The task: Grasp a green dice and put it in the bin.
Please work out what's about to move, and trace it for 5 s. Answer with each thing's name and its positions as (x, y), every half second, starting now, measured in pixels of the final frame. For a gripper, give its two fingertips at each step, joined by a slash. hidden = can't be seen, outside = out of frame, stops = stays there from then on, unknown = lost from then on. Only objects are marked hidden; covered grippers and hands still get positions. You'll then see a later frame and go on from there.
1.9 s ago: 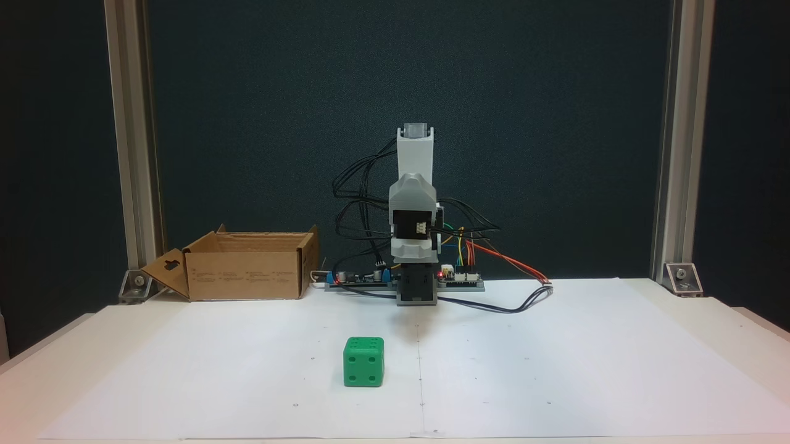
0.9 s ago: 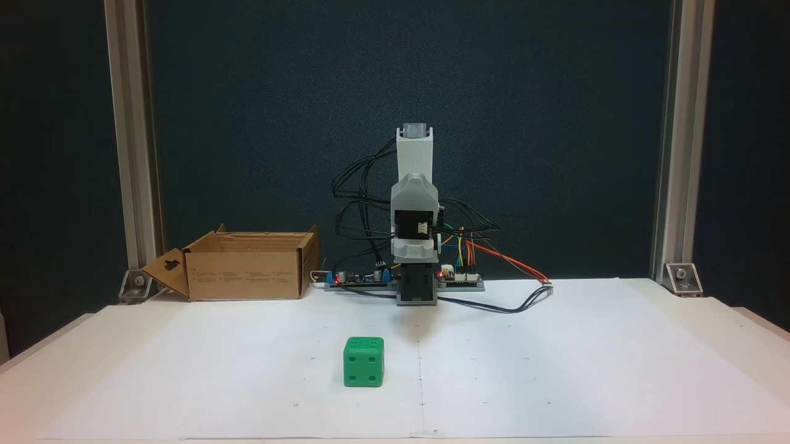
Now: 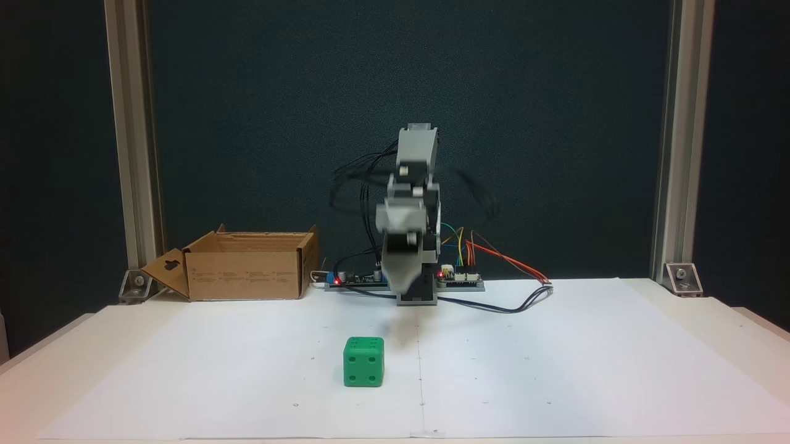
gripper: (402, 233)/(405, 276) (398, 232)/(404, 255) (353, 223)/(372, 235) (361, 255)/(367, 250) (363, 290)/(367, 275) (354, 294)/(364, 280) (358, 318)/(369, 299) (360, 338)/(370, 314) (360, 360)/(370, 334) (361, 368)/(371, 342) (362, 393)/(371, 364)

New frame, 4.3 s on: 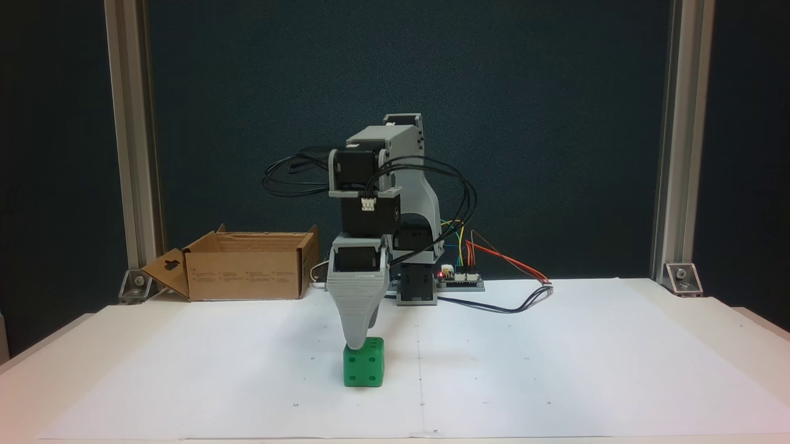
green dice: (363, 361) (363, 361) (363, 361) (363, 361) (363, 361) (364, 360) (372, 291) (356, 220) (295, 186) hidden hidden
gripper: (361, 363)/(371, 337) (362, 385)/(372, 357) (359, 395)/(369, 369) (356, 398)/(367, 371) (359, 402)/(368, 377) (362, 395)/(367, 381) (366, 329)/(371, 321) (365, 242)/(371, 241) (250, 194)/(271, 200) (241, 229)/(260, 231) (234, 247)/(262, 248)

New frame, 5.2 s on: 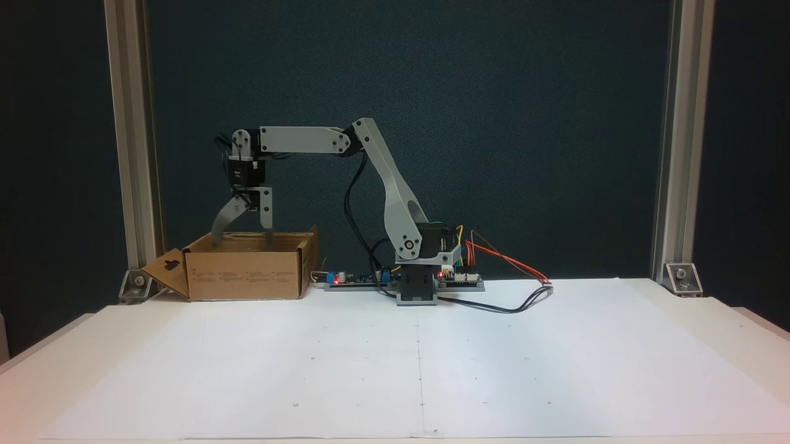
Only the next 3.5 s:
gripper: (219, 245)/(255, 247) (166, 135)/(204, 167) (386, 127)/(393, 170) (428, 184)/(426, 224) (409, 208)/(410, 255) (412, 211)/(412, 262) (416, 189)/(416, 241) (416, 189)/(416, 241)

